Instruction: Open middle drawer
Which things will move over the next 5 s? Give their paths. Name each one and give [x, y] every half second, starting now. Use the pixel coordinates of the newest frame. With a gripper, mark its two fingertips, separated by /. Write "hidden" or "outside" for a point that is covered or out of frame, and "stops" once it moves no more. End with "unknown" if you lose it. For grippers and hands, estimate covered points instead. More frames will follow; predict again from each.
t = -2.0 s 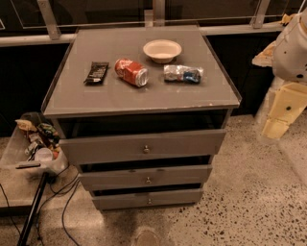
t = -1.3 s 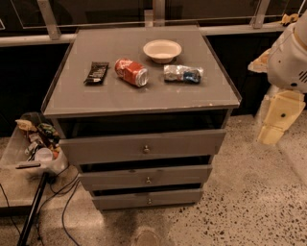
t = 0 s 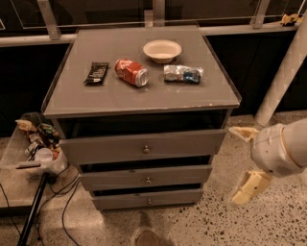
robot gripper: [229, 129]/[235, 203] [216, 139]/[222, 210] [210, 143]/[216, 211] [202, 150]/[208, 214] [197, 158]/[201, 216] [193, 164]/[196, 220] [189, 168]/[191, 222] [192, 166]/[190, 216] [189, 165]/[186, 215] [187, 163]/[182, 212] [182, 162]/[177, 209]

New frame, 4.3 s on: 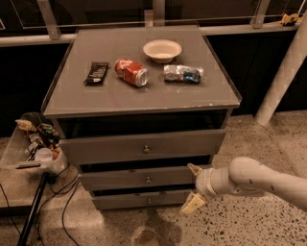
robot gripper: [188, 164]/[183, 213] [184, 163]/[178, 210] [179, 162]/[174, 207] [176, 160]/[170, 204] [177, 159]/[171, 201] [178, 158]/[171, 197] [176, 160]/[170, 191] [174, 163]/[169, 183] [173, 165]/[170, 176] [173, 166]/[171, 178] [171, 169]/[170, 180]

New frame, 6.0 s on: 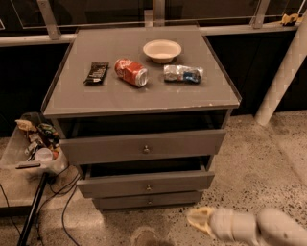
robot gripper: [188, 214]/[188, 218] [193, 217]/[193, 221] [190, 192]/[186, 202] [189, 162]/[177, 188] [196, 157]/[177, 197] [190, 163]/[175, 206] [188, 167]/[174, 212] [186, 166]/[174, 213] [181, 160]/[172, 207] [180, 159]/[171, 206] [177, 161]/[170, 207]

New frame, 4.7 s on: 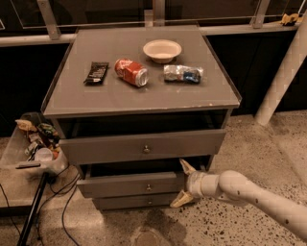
robot gripper: [180, 159]/[171, 206] [177, 162]/[171, 208] [177, 165]/[171, 206] [177, 167]/[171, 199] [175, 171]/[172, 186] [175, 171]/[172, 184] [175, 172]/[172, 184] [174, 173]/[172, 185] [174, 174]/[172, 187] [174, 179]/[171, 192] [175, 178]/[172, 191]

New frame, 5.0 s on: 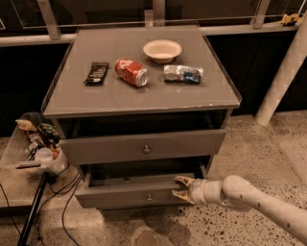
gray wooden drawer with brass knob: [146, 184] [146, 185] [146, 185] [146, 186] [146, 189] [145, 191] stops
robot gripper: [175, 178]/[172, 191] [176, 176]/[172, 202] [177, 173]/[172, 212] [176, 180]/[172, 203] [177, 187]/[175, 201] [176, 191]/[175, 203] [177, 191]/[177, 202] [177, 192]/[177, 203] [177, 192]/[176, 213] [178, 191]/[176, 206] [178, 194]/[178, 206]

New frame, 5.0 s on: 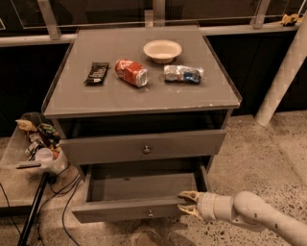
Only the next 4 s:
gray wooden drawer with brass knob: [146, 193] [146, 195] [145, 197] [146, 197] [145, 199] [146, 200] [147, 199] stops
robot gripper: [178, 194]/[178, 206] [180, 200]/[180, 211] [180, 203]/[180, 213] [181, 203]/[181, 213] [182, 207]/[182, 217] [183, 212]/[184, 217] [184, 211]/[185, 217] [187, 207]/[186, 227] [195, 195]/[191, 244]

